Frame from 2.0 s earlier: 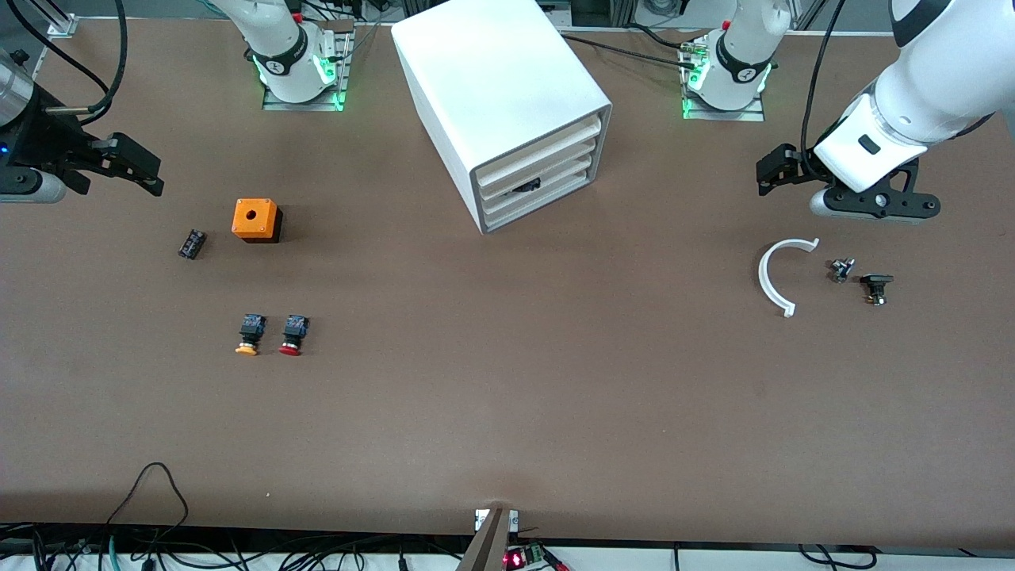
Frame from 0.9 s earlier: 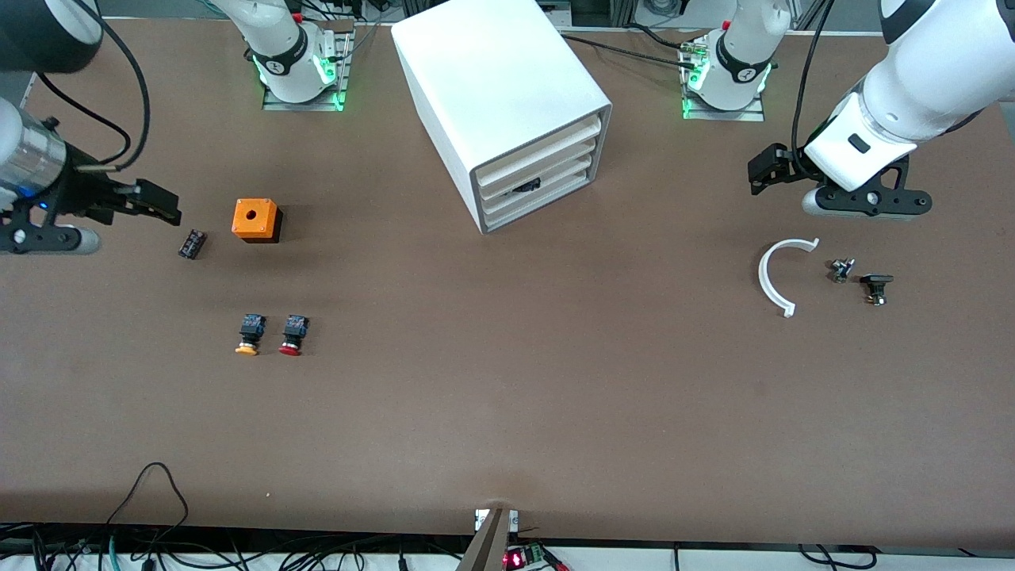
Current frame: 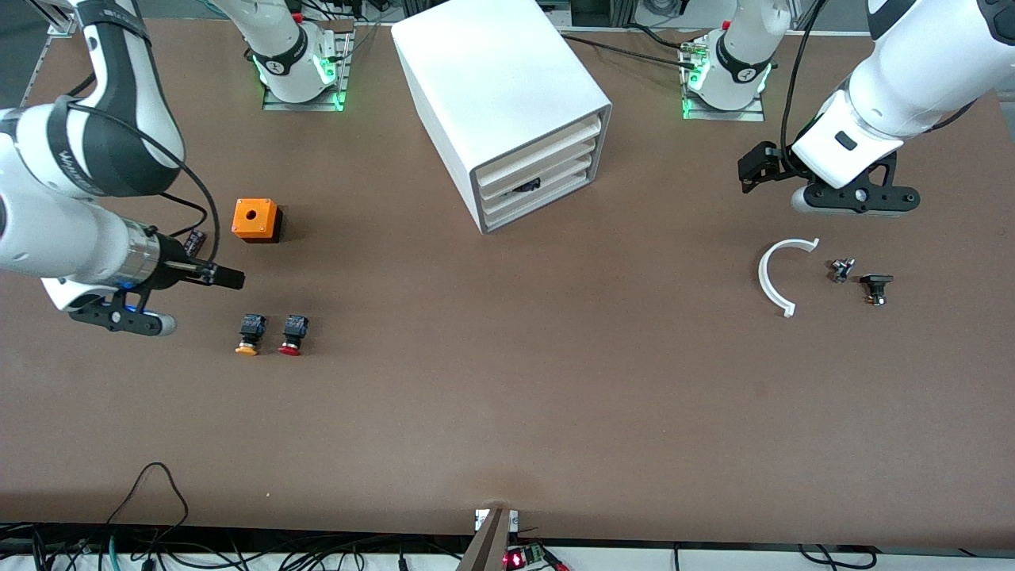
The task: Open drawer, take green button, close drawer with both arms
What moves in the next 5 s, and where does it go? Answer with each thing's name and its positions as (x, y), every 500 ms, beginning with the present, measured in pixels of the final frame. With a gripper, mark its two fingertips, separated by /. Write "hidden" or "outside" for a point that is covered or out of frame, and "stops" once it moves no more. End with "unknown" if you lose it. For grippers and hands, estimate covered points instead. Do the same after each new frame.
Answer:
robot's left gripper: (745, 187)/(805, 190) (744, 187)/(804, 190) (657, 173)/(708, 185) (586, 152)/(624, 178) (592, 169)/(618, 203) (569, 185)/(586, 214) (562, 186)/(572, 213) (563, 176)/(569, 200) (559, 171)/(562, 186) (552, 166)/(555, 178) (553, 171)/(554, 175)
robot's right gripper: (190, 272)/(240, 283) (250, 284)/(297, 300) (302, 290)/(345, 312) (342, 296)/(381, 326) (392, 299)/(425, 332) (426, 302)/(454, 338) (443, 305)/(468, 342) (445, 301)/(474, 337) (443, 289)/(477, 322) (452, 282)/(483, 318) (469, 285)/(498, 322)

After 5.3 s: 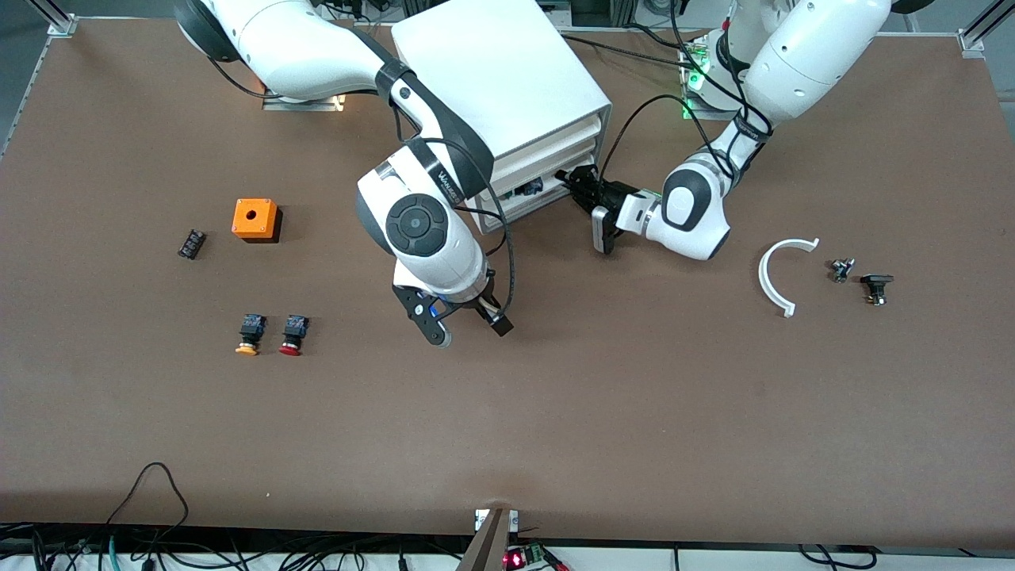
white bottom drawer: (519, 159) (536, 182) (553, 206) (554, 208) stops
green push button: (525, 186) (542, 215) (559, 243) (557, 247) (554, 249) (555, 250) (554, 255) (517, 278) (436, 313) (367, 328) (340, 331)
robot's left gripper: (555, 175)/(556, 179) (576, 208)/(577, 213) (592, 231)/(593, 236) (611, 232)/(617, 253) (653, 223)/(670, 250) (672, 216)/(706, 236) (695, 222)/(746, 236) (719, 235)/(772, 246) (684, 281)/(733, 279) (619, 282)/(661, 271) (578, 272)/(617, 255)
robot's right gripper: (472, 286)/(500, 323) (477, 285)/(503, 324) (515, 262)/(541, 301) (546, 239)/(572, 275) (554, 234)/(578, 268) (556, 238)/(573, 262) (560, 241)/(571, 256) (521, 267)/(535, 283) (427, 303)/(447, 311) (354, 321)/(375, 322) (326, 330)/(345, 329)

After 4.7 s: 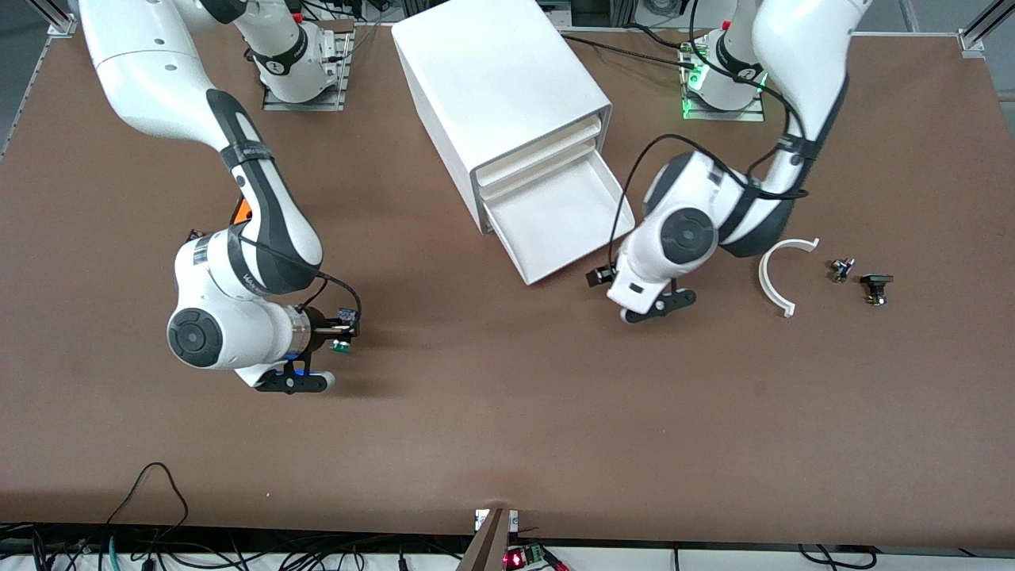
white bottom drawer: (558, 214) (558, 214) (558, 214) (554, 210) (545, 196) (531, 178) (522, 164) (517, 157) stops
robot's left gripper: (597, 278)/(638, 265) (571, 272)/(608, 254) (571, 274)/(608, 257) (569, 268)/(606, 251) (555, 254)/(593, 238) (542, 235)/(579, 221) (530, 217)/(567, 203) (528, 205)/(565, 192) (528, 205)/(565, 192) (538, 219)/(578, 207) (591, 252)/(637, 250)
robot's right gripper: (333, 327)/(353, 327) (329, 327)/(347, 326) (322, 326)/(351, 325) (248, 325)/(291, 326) (168, 269)/(222, 270) (80, 188)/(147, 191) (81, 188)/(150, 190) (93, 213)/(156, 217) (83, 210)/(148, 213) stops

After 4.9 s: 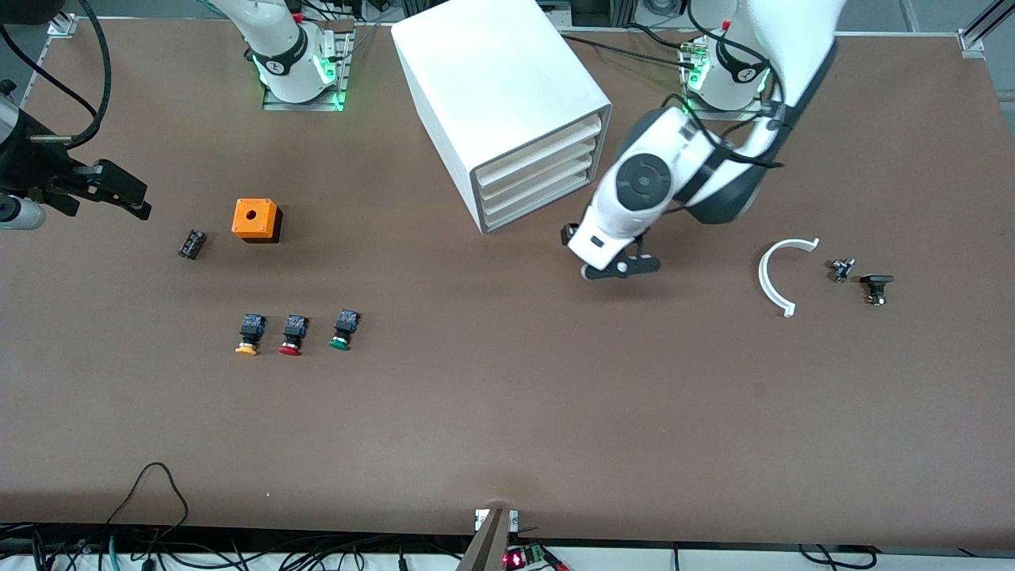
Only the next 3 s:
robot's left gripper: (576, 242)/(621, 236) (631, 274)/(678, 276) (693, 277)/(749, 284) (787, 257)/(850, 275) (820, 258)/(883, 276) (822, 231)/(885, 244) (812, 223)/(875, 231)

